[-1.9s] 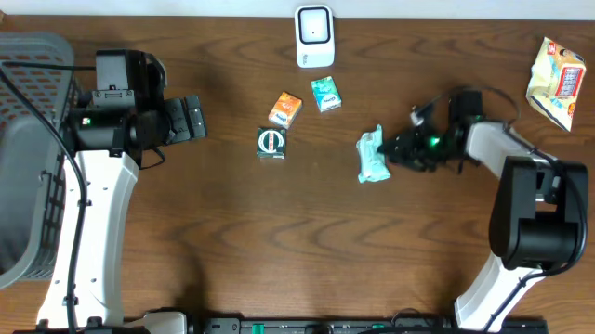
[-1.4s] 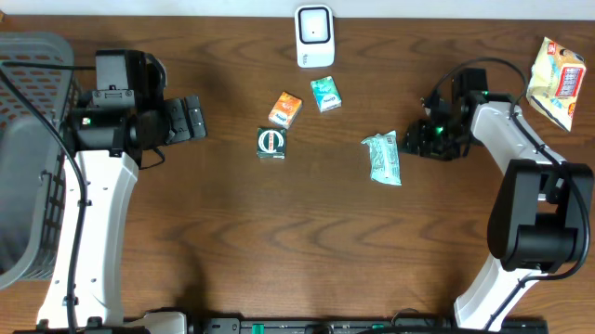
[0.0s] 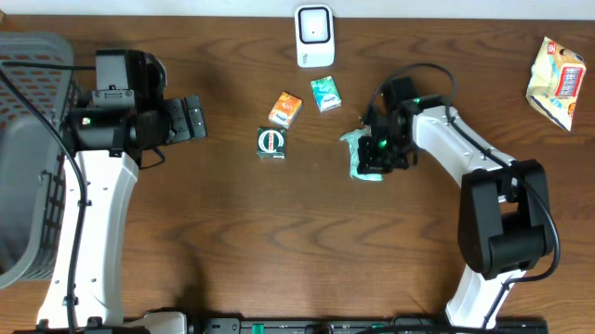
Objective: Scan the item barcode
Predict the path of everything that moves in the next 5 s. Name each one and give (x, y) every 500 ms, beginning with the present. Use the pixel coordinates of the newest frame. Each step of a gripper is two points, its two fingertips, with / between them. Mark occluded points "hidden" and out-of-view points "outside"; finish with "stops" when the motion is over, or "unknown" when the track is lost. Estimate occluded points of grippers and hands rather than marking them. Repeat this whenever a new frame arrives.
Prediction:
light teal wipes packet: (363, 155) (363, 146) (363, 141) (359, 141) (349, 122) (340, 89) (332, 77) (331, 122) hidden hidden (348, 145)
right gripper: (358, 170)/(364, 165) (370, 150)/(377, 149) (375, 135)/(386, 141) (368, 134)/(379, 142) (361, 118)/(365, 122) (353, 86)/(357, 89) (346, 74)/(349, 77) (341, 118)/(345, 122) (363, 136)/(368, 142) (345, 145)/(355, 143) (332, 133)/(347, 128)

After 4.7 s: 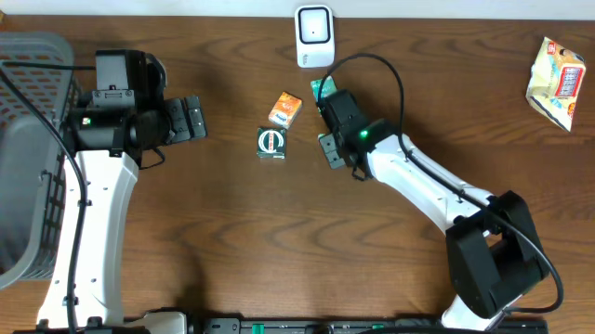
light teal wipes packet: hidden (348, 145) (348, 145) (345, 136) (339, 114) (332, 91) (318, 61) (320, 32) (328, 29) (347, 40) (454, 61)
right gripper: (333, 148)/(346, 142) (328, 137)/(343, 137) (325, 141)/(339, 149) (329, 132)/(338, 140) (329, 120)/(336, 122) (327, 105)/(333, 102) (315, 76)/(320, 73) (315, 46)/(319, 44) (323, 42)/(327, 39) (344, 50)/(349, 47) (456, 67)/(461, 64)

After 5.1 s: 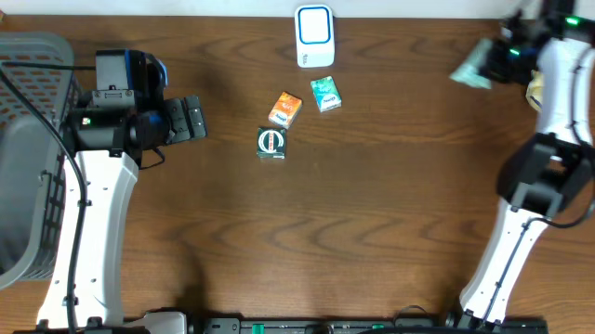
light teal wipes packet: (475, 65) (522, 101) hidden (522, 101) stops
small teal tissue pack: (325, 94) (325, 94) (325, 94) (325, 94) (321, 95) (325, 84) (340, 69) (335, 78) (314, 96) hidden hidden
right gripper: (479, 71)/(483, 68) (498, 77)/(517, 82) (371, 72)/(386, 74) (325, 83)/(336, 88) (319, 91)/(328, 95) (327, 85)/(332, 87) (343, 71)/(346, 74) (338, 80)/(341, 83) (317, 96)/(322, 98) (316, 75)/(321, 76) (314, 28)/(319, 32)

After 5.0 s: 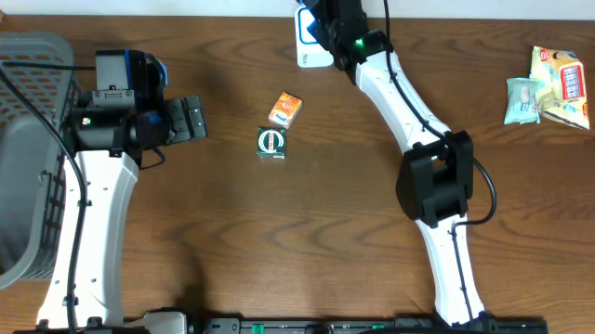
small orange tissue pack: (285, 109) (285, 109) (285, 109) (285, 109) (285, 109) (285, 109) (286, 109) (298, 103) (330, 82) (340, 72) (317, 79)
right gripper: (314, 28)/(319, 32) (369, 39)/(374, 44) (424, 51)/(430, 56) (444, 75)/(458, 76) (341, 72)/(353, 75) (310, 93)/(321, 96) (286, 109)/(296, 112) (299, 100)/(304, 104) (331, 79)/(334, 82) (341, 69)/(344, 72) (318, 76)/(321, 78)

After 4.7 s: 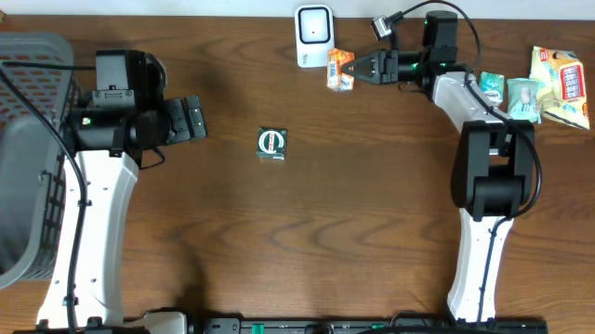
small orange tissue pack: (340, 70) (301, 85) (352, 65) hidden hidden hidden hidden hidden (508, 83) stops
right gripper: (341, 68)/(344, 71) (302, 81)/(305, 83) (353, 63)/(356, 66) (338, 51)/(342, 54) (323, 39)/(327, 43) (317, 30)/(323, 34) (350, 33)/(355, 37) (445, 68)/(456, 67) (441, 78)/(454, 80) (358, 91)/(370, 94) (274, 116)/(284, 118)

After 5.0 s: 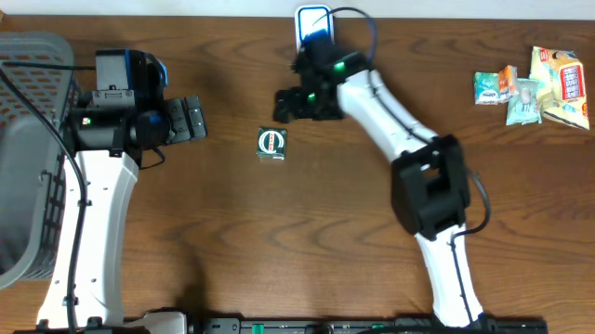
dark green box with white ring: (271, 143) (271, 143) hidden hidden (316, 126) (327, 130) (361, 135) (369, 139) (376, 149) stops
right gripper: (274, 116)/(284, 118) (252, 146)/(282, 148) (271, 150)/(290, 147) (278, 133)/(299, 134) (285, 116)/(307, 121) (301, 125)/(323, 132) (335, 116)/(355, 125) (341, 122)/(364, 129) (347, 147)/(373, 149) (352, 140)/(377, 142) (357, 120)/(383, 122)

